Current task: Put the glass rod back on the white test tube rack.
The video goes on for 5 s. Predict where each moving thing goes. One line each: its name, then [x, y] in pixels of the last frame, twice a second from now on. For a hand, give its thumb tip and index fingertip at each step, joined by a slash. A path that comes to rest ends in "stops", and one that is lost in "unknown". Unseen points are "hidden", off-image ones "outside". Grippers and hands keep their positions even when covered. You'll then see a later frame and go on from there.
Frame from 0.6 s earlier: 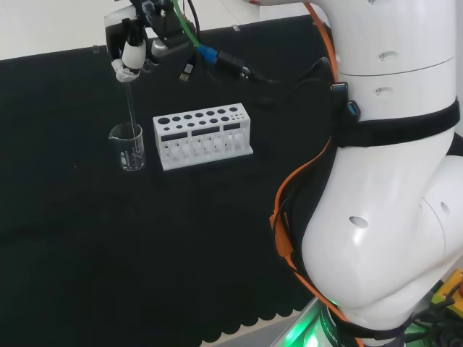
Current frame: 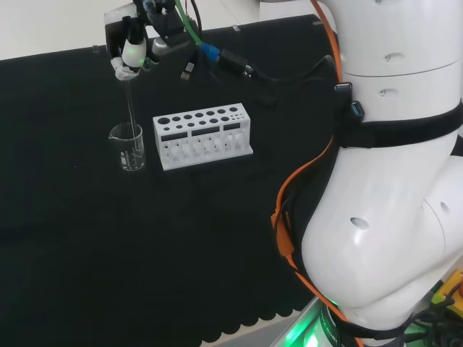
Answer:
clear glass rod: [131, 111] [133, 98] [135, 85] [142, 75] [156, 72] [161, 74] [161, 77] [161, 81] [160, 84] [162, 87] [164, 90]
black and white robot hand: [127, 74]/[119, 69] [130, 60]/[122, 53] [132, 45]/[124, 38] [140, 35]/[132, 27] [154, 31]/[147, 24] [158, 35]/[151, 27] [159, 38]/[152, 30] [158, 42]/[151, 34] [157, 45]/[150, 38] [160, 49]/[152, 42] [162, 52]/[154, 45]

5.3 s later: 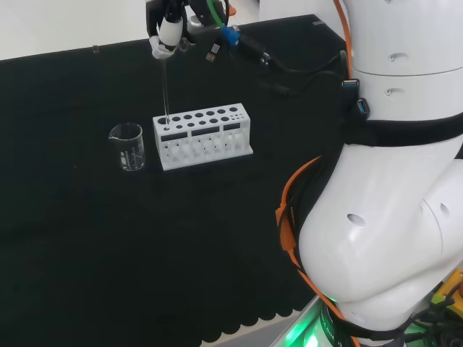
clear glass rod: [165, 92] [164, 99] [164, 106] [164, 109] [166, 112] [168, 113] [169, 113] [165, 112] [165, 114] [167, 115] [168, 119]
black and white robot hand: [163, 54]/[156, 47] [162, 61]/[154, 55] [161, 68]/[153, 61] [163, 72]/[155, 65] [166, 75]/[159, 69] [171, 77]/[164, 72] [172, 77]/[165, 71] [163, 76]/[155, 70] [164, 78]/[156, 72] [169, 80]/[161, 73] [169, 83]/[161, 77]

